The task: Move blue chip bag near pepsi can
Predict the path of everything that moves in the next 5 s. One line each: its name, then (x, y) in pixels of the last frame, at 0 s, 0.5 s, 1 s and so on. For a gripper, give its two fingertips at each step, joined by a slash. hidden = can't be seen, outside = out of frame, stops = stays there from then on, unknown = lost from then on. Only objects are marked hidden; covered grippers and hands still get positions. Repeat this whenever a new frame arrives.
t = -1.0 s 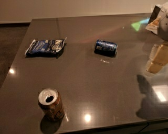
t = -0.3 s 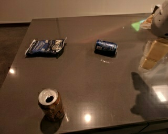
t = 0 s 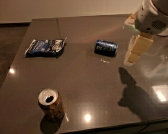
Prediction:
robot gripper: (127, 64)/(125, 23) (105, 59)/(104, 22) (88, 57)/(87, 23) (73, 56)/(74, 26) (66, 55)/(68, 28) (62, 55)/(65, 30) (60, 56)/(63, 32) (58, 55)/(62, 33) (56, 55)/(61, 34) (54, 56)/(59, 35) (52, 55)/(57, 37)

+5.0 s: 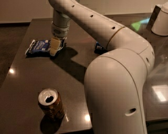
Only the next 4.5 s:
blue chip bag: (46, 48) (46, 46) (48, 46) (52, 45) (59, 43) (67, 43) (72, 43) (75, 44) (76, 45) (76, 45)
robot gripper: (52, 55)/(57, 37) (54, 51)/(57, 41) (57, 47)/(59, 41) (61, 43)/(63, 39) (67, 41)/(69, 37) (75, 41)/(77, 38) (80, 41)/(82, 38) (82, 43)/(86, 39) (80, 46)/(88, 38) (75, 48)/(90, 34)

